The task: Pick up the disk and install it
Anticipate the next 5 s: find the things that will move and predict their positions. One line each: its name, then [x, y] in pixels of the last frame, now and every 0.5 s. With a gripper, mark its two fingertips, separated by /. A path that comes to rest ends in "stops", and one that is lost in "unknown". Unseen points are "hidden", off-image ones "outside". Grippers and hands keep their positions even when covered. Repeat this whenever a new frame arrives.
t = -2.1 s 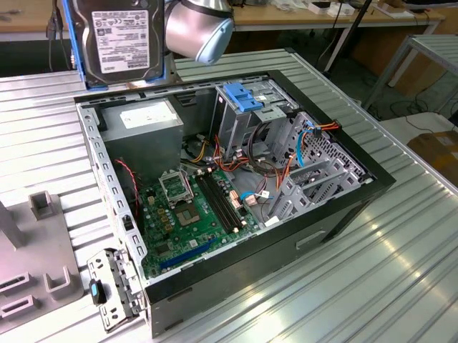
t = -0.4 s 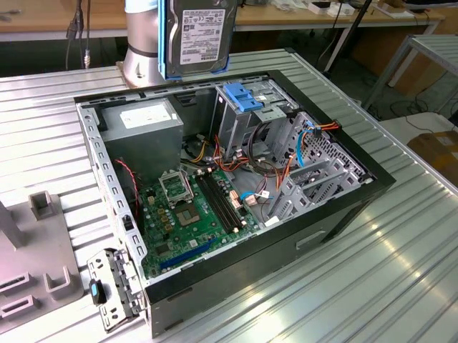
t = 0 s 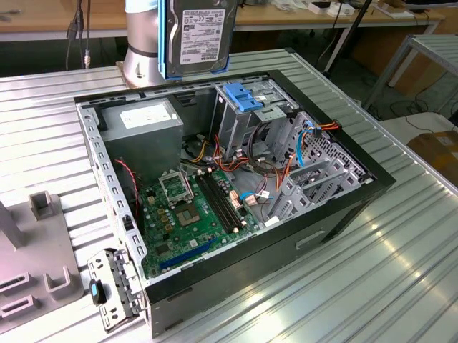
hard disk in blue caddy: [199, 23] [199, 23] [200, 25] [203, 26] [206, 30] [210, 34] [217, 43] [225, 51] [231, 58] [237, 64] [246, 72]
gripper: outside outside outside outside outside/[193, 1] outside/[197, 5] [191, 0]/[201, 10] [203, 13]/[215, 23] [210, 20]/[221, 30] [214, 25]/[227, 36] [228, 39]/[241, 51]

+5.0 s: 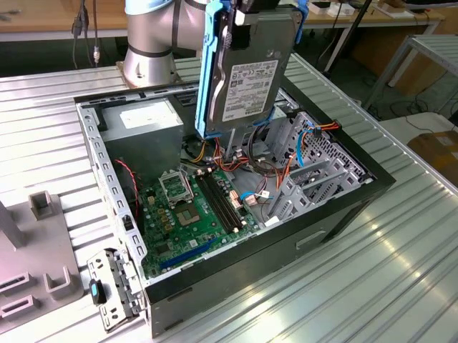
hard disk in blue caddy: [246, 72] [251, 77] [248, 73] [253, 72] [263, 71] [275, 69] [285, 69] [287, 68] [292, 72] [302, 81] [322, 91]
gripper: [228, 39]/[241, 51] [232, 44]/[246, 56] [228, 39]/[241, 53] [232, 38]/[246, 52] [242, 38]/[256, 51] [260, 36]/[274, 49] [271, 36]/[285, 48] [273, 35]/[287, 48] [277, 40]/[292, 52] [294, 50]/[310, 63] [320, 55]/[336, 68]

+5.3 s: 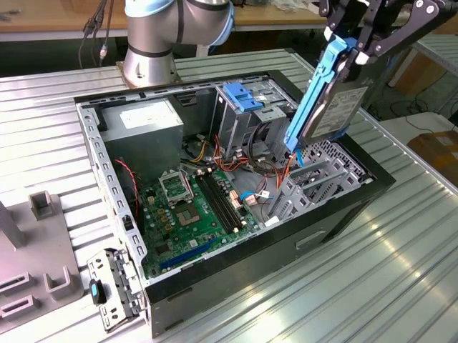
hard disk in blue caddy: [333, 96] [334, 106] [335, 116] [336, 126] [336, 135] [335, 139] [334, 142] [332, 145] [330, 148] [328, 151] [327, 155]
gripper: [330, 64]/[346, 77] [339, 75]/[354, 88] [340, 88]/[355, 100] [340, 102]/[354, 115] [334, 112]/[347, 125] [334, 113]/[347, 126] [332, 115]/[346, 128] [330, 120]/[343, 132] [328, 123]/[341, 136] [327, 128]/[339, 140] [325, 131]/[338, 143]

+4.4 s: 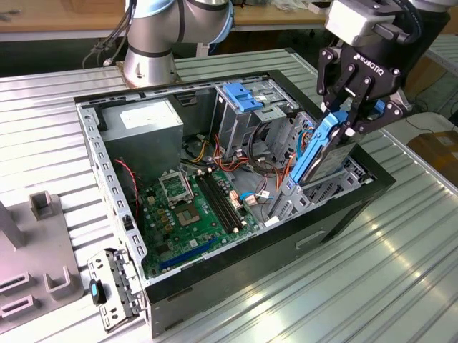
hard disk in blue caddy: [328, 151] [327, 154] [320, 166] [304, 191] stops
gripper: [327, 127]/[340, 139] [326, 131]/[338, 143] [325, 132]/[337, 144] [324, 130]/[339, 146] [340, 137]/[340, 137] [347, 139]/[347, 139] [347, 139]/[347, 140] [347, 139]/[347, 139] [347, 139]/[347, 139] [346, 139]/[347, 139] [351, 136]/[352, 137]

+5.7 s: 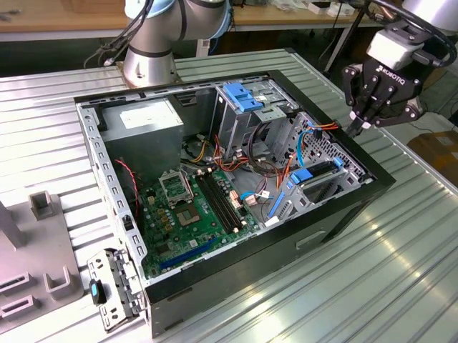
gripper: [354, 131]/[355, 131] [351, 124]/[351, 125] [344, 119]/[345, 119] [341, 122]/[342, 122] [342, 121]/[343, 122] [346, 119]/[346, 120] [344, 119]/[345, 119] [342, 119]/[342, 119] [341, 118]/[341, 118] [337, 118]/[342, 119] [336, 119]/[343, 119]

